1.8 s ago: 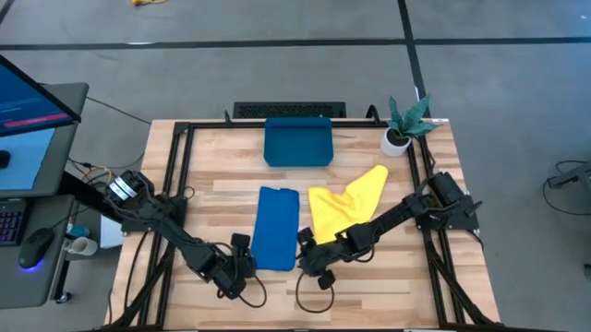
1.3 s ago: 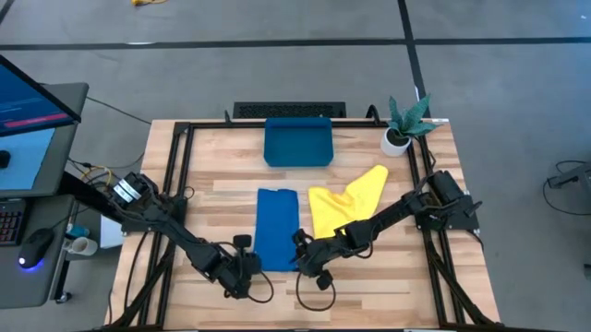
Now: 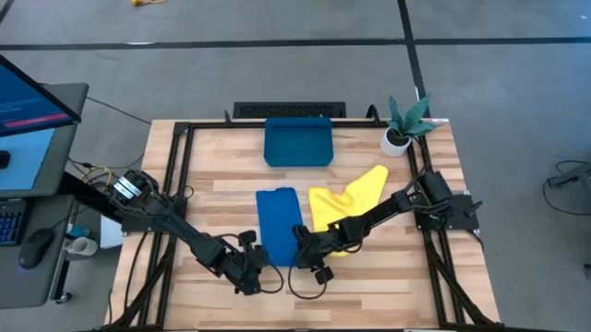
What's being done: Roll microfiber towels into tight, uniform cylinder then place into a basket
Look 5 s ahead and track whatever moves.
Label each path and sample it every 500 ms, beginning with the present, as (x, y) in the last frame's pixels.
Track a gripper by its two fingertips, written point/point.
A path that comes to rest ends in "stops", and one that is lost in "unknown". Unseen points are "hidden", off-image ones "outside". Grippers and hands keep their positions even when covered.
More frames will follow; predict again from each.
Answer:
blue microfiber towel: (281, 228) (282, 233) (284, 239) (285, 244) (286, 240) (286, 232) (286, 227) stops
robot's left gripper: (267, 262)/(268, 263) (267, 262)/(267, 263) (263, 270)/(263, 271) (262, 271)/(262, 272) (261, 241)/(261, 242) (262, 219)/(262, 220) (263, 220)/(263, 221) (263, 217)/(264, 218) (262, 218)/(264, 224) (264, 229)/(266, 235) (267, 231)/(268, 236)
robot's right gripper: (299, 269)/(295, 259) (297, 265)/(297, 263) (298, 272)/(298, 271) (299, 284)/(298, 283) (295, 251)/(295, 251) (296, 228)/(295, 228) (297, 228)/(297, 228) (297, 225)/(297, 224) (296, 224)/(296, 223) (296, 221)/(296, 212) (307, 216)/(307, 205)

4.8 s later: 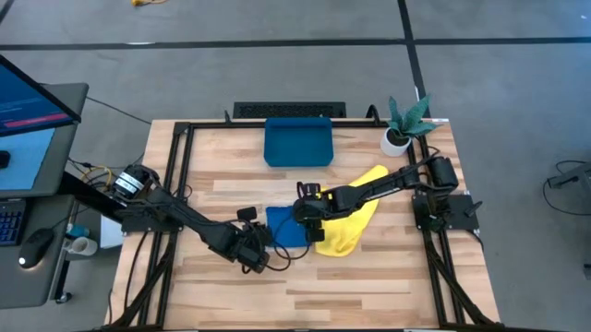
blue microfiber towel: (288, 227) (288, 227) (289, 226) (285, 227) (275, 231) (272, 231) (272, 231) (272, 231) (273, 230) stops
robot's left gripper: (265, 230)/(266, 236) (273, 226)/(274, 232) (273, 223)/(274, 228) (267, 226)/(268, 231) (252, 227)/(254, 232) (253, 243)/(253, 249) (254, 250)/(254, 256) (257, 248)/(258, 258) (263, 247)/(264, 258) stops
robot's right gripper: (302, 219)/(301, 207) (324, 217)/(323, 207) (339, 216)/(339, 209) (347, 214)/(348, 208) (335, 233)/(335, 227) (313, 245)/(312, 239) (303, 248)/(302, 239) (294, 257)/(290, 244) (293, 255)/(289, 243) (298, 252)/(294, 240) (298, 248)/(296, 237)

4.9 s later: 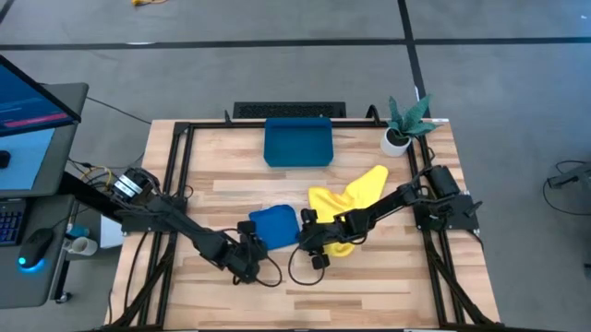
blue microfiber towel: (275, 227) (276, 227) (277, 226) (280, 243) (276, 248) (281, 255) (282, 251) stops
robot's left gripper: (263, 244)/(263, 254) (262, 238)/(262, 246) (262, 243)/(262, 243) (258, 261)/(259, 262) (258, 270)/(258, 271) (259, 277)/(259, 278) (258, 266)/(258, 267) stops
robot's right gripper: (298, 248)/(296, 237) (299, 247)/(297, 239) (298, 240)/(298, 240) (303, 266)/(303, 266) (297, 260)/(297, 260) (307, 283)/(307, 283) (303, 270)/(303, 270) (304, 269)/(304, 269) (304, 270)/(305, 266) (297, 282)/(296, 276) (290, 278)/(289, 272)

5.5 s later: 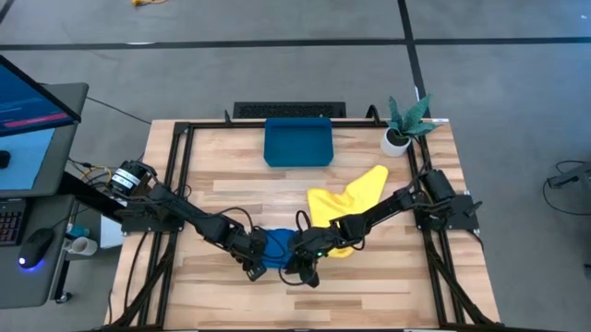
robot's left gripper: (257, 263)/(258, 264) (257, 264)/(257, 264) (257, 264)/(257, 264) (256, 264)/(257, 265) (257, 265)/(258, 269) (253, 260)/(254, 267) (265, 272)/(265, 278) (266, 263)/(266, 268) (262, 255)/(263, 260) stops
robot's right gripper: (285, 274)/(285, 269) (285, 280)/(284, 275) (283, 272)/(283, 267) (284, 263)/(285, 258) (285, 263)/(285, 257) (285, 263)/(286, 257) (285, 263)/(286, 257) (285, 263)/(286, 257) (285, 263)/(286, 257) (287, 266)/(287, 259) (301, 257)/(300, 247)

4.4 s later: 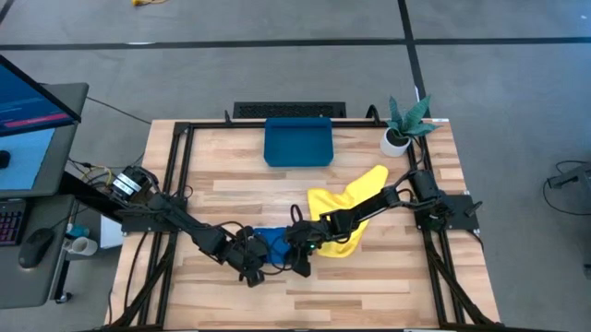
robot's left gripper: (262, 257)/(263, 262) (262, 258)/(263, 262) (266, 255)/(268, 259) (268, 248)/(271, 252) (269, 249)/(270, 252) (268, 249)/(270, 253) (268, 250)/(270, 253) (268, 250)/(270, 253) (268, 250)/(270, 253) (268, 251)/(269, 254) (268, 248)/(270, 259)
robot's right gripper: (286, 265)/(286, 258) (299, 259)/(298, 249) (305, 265)/(302, 256) (301, 260)/(296, 250) (300, 254)/(296, 244) (301, 260)/(295, 248) (300, 258)/(295, 246) (299, 254)/(295, 243) (301, 252)/(297, 241) (300, 247)/(298, 237) (300, 245)/(300, 245)

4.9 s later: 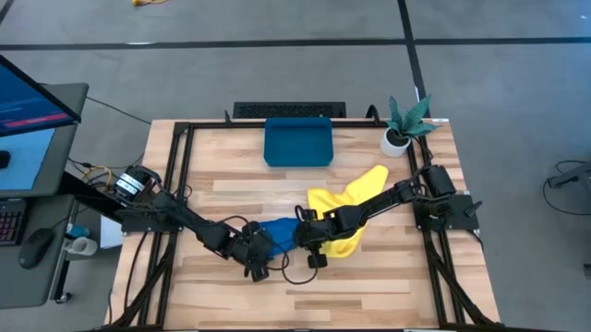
blue microfiber towel: (280, 237) (279, 238) (279, 238) (279, 238) (283, 245) (286, 255) (286, 263) (284, 262) (283, 261) stops
robot's left gripper: (268, 249)/(270, 258) (266, 254)/(265, 265) (266, 253)/(265, 264) (265, 249)/(264, 261) (265, 249)/(266, 257) (265, 275)/(266, 276) (261, 281)/(262, 282) (262, 276)/(263, 281) (259, 273)/(260, 281) (258, 276)/(258, 284) (268, 272)/(267, 277)
robot's right gripper: (300, 245)/(300, 244) (300, 246)/(300, 245) (301, 246)/(300, 245) (301, 246)/(300, 245) (303, 253)/(303, 252) (310, 267)/(310, 266) (306, 271)/(306, 271) (304, 270)/(304, 269) stops

